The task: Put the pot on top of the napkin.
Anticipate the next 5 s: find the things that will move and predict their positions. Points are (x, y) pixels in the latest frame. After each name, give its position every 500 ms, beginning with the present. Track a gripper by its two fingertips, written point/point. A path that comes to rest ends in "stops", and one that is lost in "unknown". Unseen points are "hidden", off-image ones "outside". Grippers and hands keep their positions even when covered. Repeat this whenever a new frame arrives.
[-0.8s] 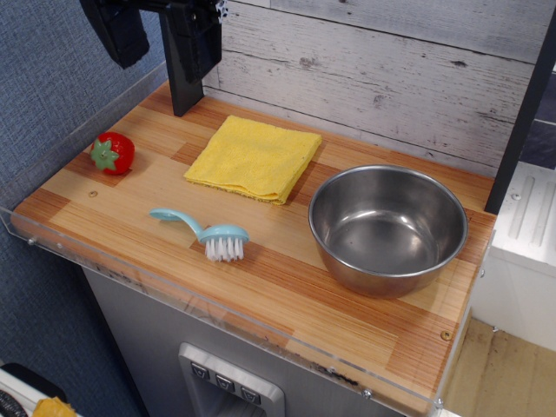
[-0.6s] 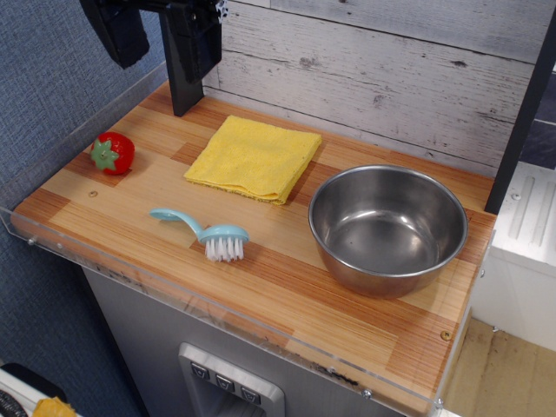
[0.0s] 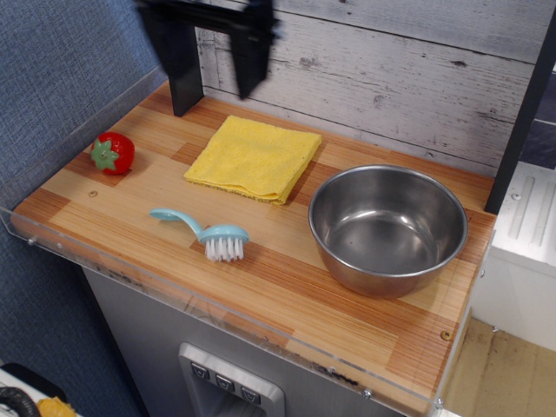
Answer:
steel pot: (387, 230) (387, 230) (387, 230) (387, 230) (387, 230) (387, 230) (374, 234) (367, 197) (312, 157) (239, 129) (222, 121)
black gripper: (176, 78)/(244, 97) (248, 113)/(317, 136) (258, 161)/(323, 186) (264, 191)/(327, 212) (268, 208)/(331, 222) (278, 231)/(329, 243) (290, 242)/(309, 246) (280, 202)/(298, 205) (229, 159)/(245, 164) (165, 134)/(181, 139) (153, 128)/(168, 131)

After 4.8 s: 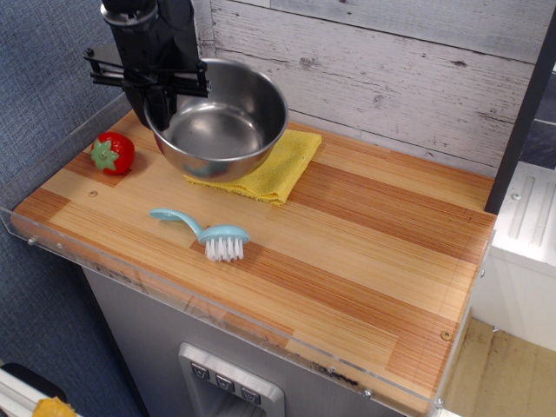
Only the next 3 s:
steel pot: (216, 120) (229, 122) (242, 125) (242, 130) (242, 135) stops
black gripper: (146, 127)/(162, 130) (162, 130)/(177, 132) (179, 134)/(192, 135) (178, 150)/(202, 146) (176, 166)/(213, 158) (170, 148)/(221, 146) (161, 109)/(227, 118)

